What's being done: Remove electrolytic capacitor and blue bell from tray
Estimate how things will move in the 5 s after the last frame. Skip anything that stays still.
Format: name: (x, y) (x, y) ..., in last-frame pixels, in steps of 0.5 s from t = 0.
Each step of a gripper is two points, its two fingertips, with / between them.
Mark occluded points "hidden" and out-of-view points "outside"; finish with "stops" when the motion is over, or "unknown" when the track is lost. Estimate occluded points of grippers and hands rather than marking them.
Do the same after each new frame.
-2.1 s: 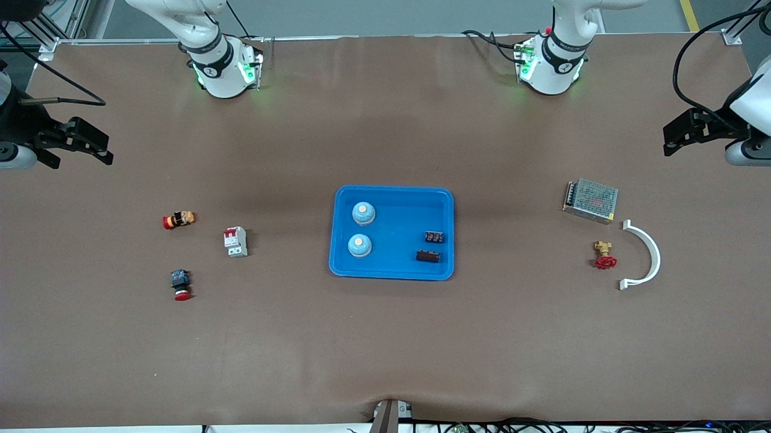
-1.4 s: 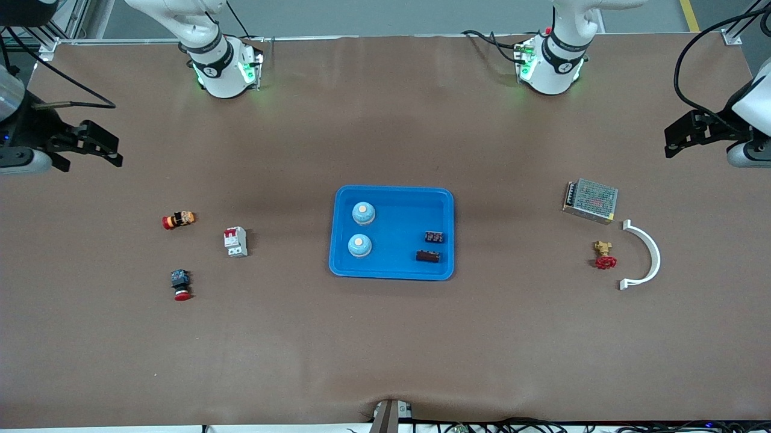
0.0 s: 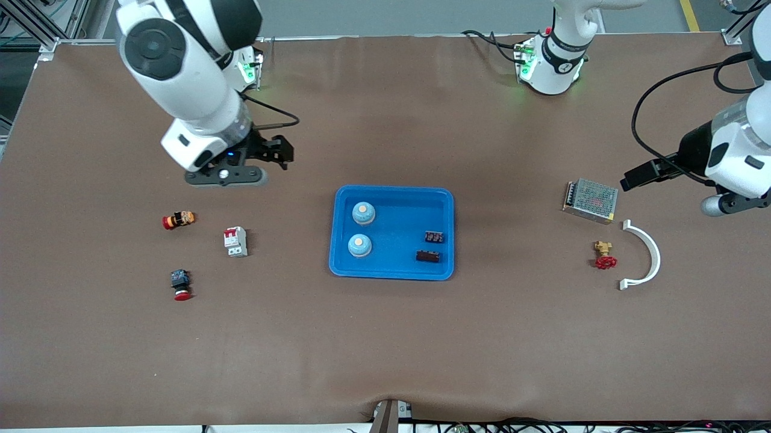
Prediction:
robot's left gripper: (623, 187)/(664, 175) (595, 203)/(629, 182) (562, 218)/(592, 191) (557, 234)/(571, 198) (535, 234)/(543, 196) (512, 226)/(516, 189) (501, 223)/(500, 186) (483, 225)/(481, 190) (467, 228)/(466, 194) (455, 234)/(455, 201) (442, 235)/(444, 203)
robot's right gripper: (242, 167)/(285, 165) (289, 181)/(330, 179) (319, 183)/(357, 182) (331, 192)/(366, 191) (343, 193)/(376, 191) (347, 196)/(380, 194) (348, 201)/(380, 200) (348, 206)/(378, 205) (345, 214)/(376, 212) stops

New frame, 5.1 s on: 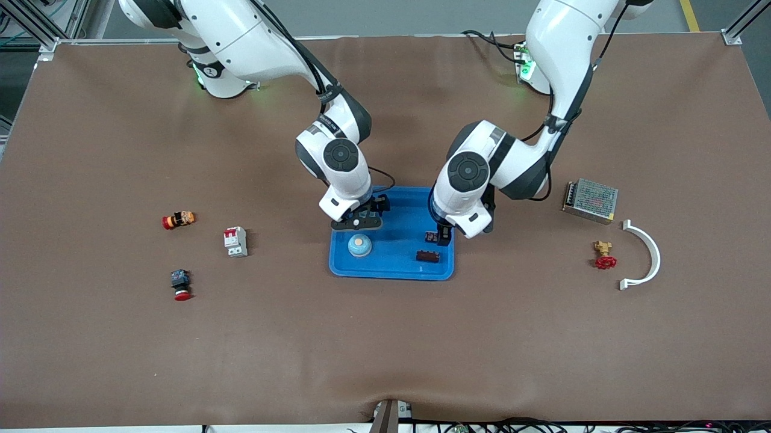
light blue bell: (364, 213) (364, 213) (364, 213) (364, 213) (352, 216) (324, 224) (273, 237) (242, 243) (228, 245) (214, 246) (204, 248)
robot's left gripper: (440, 237)/(442, 205) (439, 240)/(442, 209) (437, 246)/(439, 215) (437, 248)/(440, 217) (433, 249)/(436, 219) (433, 249)/(436, 220) (434, 250)/(438, 221) (434, 250)/(438, 221) (434, 248)/(437, 225) (435, 243)/(436, 232) (435, 244)/(436, 233)
robot's right gripper: (348, 215)/(379, 213) (352, 215)/(377, 213) (354, 216)/(374, 214) (355, 217)/(375, 216) (346, 212)/(368, 211) (312, 219)/(336, 216) (262, 238)/(286, 231) (221, 248)/(245, 239) (209, 251)/(233, 240) (198, 255)/(221, 242) (193, 257)/(214, 244)

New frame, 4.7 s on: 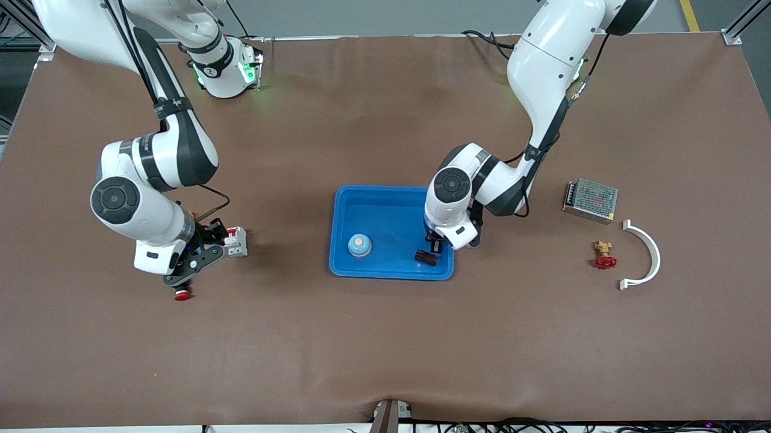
black electrolytic capacitor: (434, 237) (434, 240) (435, 243) (439, 248) (454, 248) (473, 247) (508, 248) (542, 249) (570, 252) (591, 265) (595, 286)
robot's left gripper: (435, 243)/(436, 232) (435, 245)/(437, 235) (438, 249)/(442, 239) (445, 247)/(450, 237) (463, 243)/(470, 234) (482, 242)/(492, 234) (505, 246)/(516, 239) (544, 247)/(556, 242) (572, 255)/(585, 251) (590, 268)/(603, 265) (593, 288)/(606, 285)
robot's right gripper: (198, 256)/(220, 243) (187, 259)/(207, 246) (182, 260)/(202, 246) (185, 258)/(205, 245) (183, 260)/(202, 247) (187, 261)/(206, 248) (190, 262)/(208, 249) (192, 263)/(210, 250) (186, 265)/(213, 246) (173, 264)/(202, 244) (158, 260)/(191, 242)

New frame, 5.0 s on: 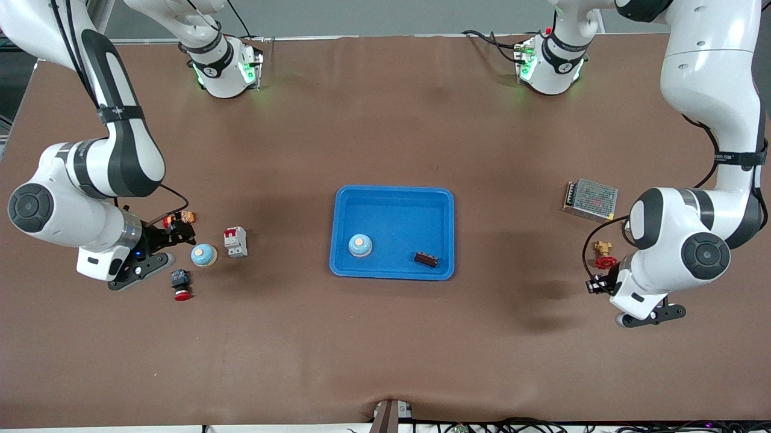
black electrolytic capacitor: (595, 286) (590, 299) (598, 305) (599, 307) (601, 308) (603, 309) (606, 309) (606, 309) (606, 309) hidden hidden
robot's left gripper: (593, 289)/(606, 286) (587, 302)/(599, 300) (600, 310)/(611, 308) (599, 311)/(610, 309) (599, 313)/(611, 311) (600, 313)/(619, 310) (595, 314)/(628, 310) (594, 317)/(625, 308) (587, 319)/(613, 303) (576, 309)/(605, 294) (563, 309)/(587, 286)
robot's right gripper: (159, 260)/(192, 242) (207, 248)/(244, 239) (249, 238)/(286, 237) (294, 231)/(329, 237) (325, 226)/(357, 234) (331, 231)/(363, 240) (337, 235)/(368, 243) (339, 238)/(369, 246) (342, 239)/(372, 246) stops

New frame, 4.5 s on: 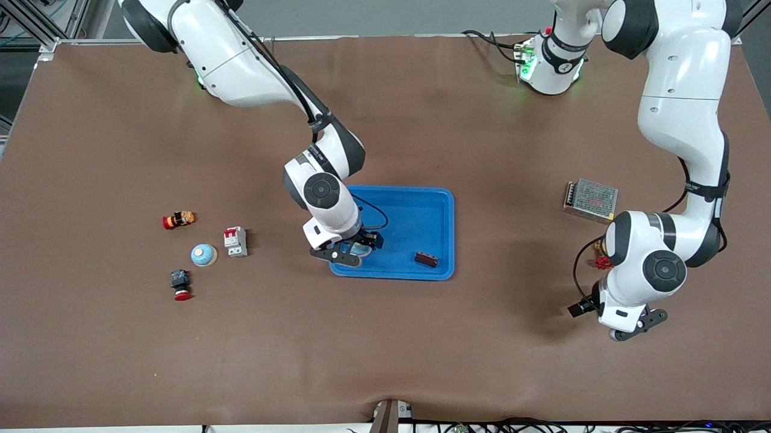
light blue bell: (359, 245) (359, 245) (359, 245) (359, 245) (359, 245) (361, 250) (338, 254) (311, 258) (288, 255) (267, 257) (262, 259)
robot's left gripper: (576, 310)/(605, 295) (567, 309)/(591, 287) (536, 306)/(554, 278) (510, 299)/(522, 269) (487, 292)/(497, 260) (467, 281)/(476, 250) (443, 268)/(452, 237) (433, 261)/(443, 231) (431, 263)/(441, 233) (430, 270)/(440, 241) (430, 275)/(440, 246)
robot's right gripper: (343, 240)/(373, 247) (344, 241)/(374, 247) (345, 240)/(375, 247) (347, 242)/(373, 248) (351, 244)/(371, 248) (353, 246)/(374, 251) (343, 246)/(366, 250) (301, 256)/(325, 256) (274, 255)/(298, 252) (253, 258)/(276, 253) (247, 261)/(270, 255)

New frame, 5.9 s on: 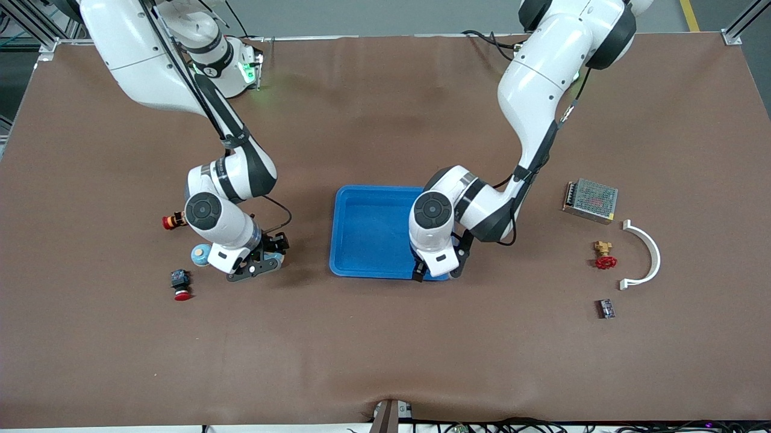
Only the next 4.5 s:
dark brown electrolytic capacitor: hidden hidden hidden (427, 262) (428, 263) (433, 264) (447, 263) hidden (498, 253) (545, 238)
robot's left gripper: (421, 273)/(432, 244) (422, 270)/(433, 242) (425, 265)/(436, 237) (428, 263)/(434, 248) (429, 262)/(433, 251) (435, 260)/(439, 249) (455, 257)/(461, 247) (470, 250)/(480, 243) (509, 250)/(521, 244) (552, 238)/(564, 233)
robot's right gripper: (260, 258)/(281, 251) (263, 259)/(283, 253) (256, 263)/(285, 254) (238, 252)/(271, 241) (203, 218)/(242, 207) (145, 179)/(189, 172) (100, 151)/(146, 149) (60, 151)/(107, 149) (55, 152)/(103, 149) (35, 149)/(86, 147)

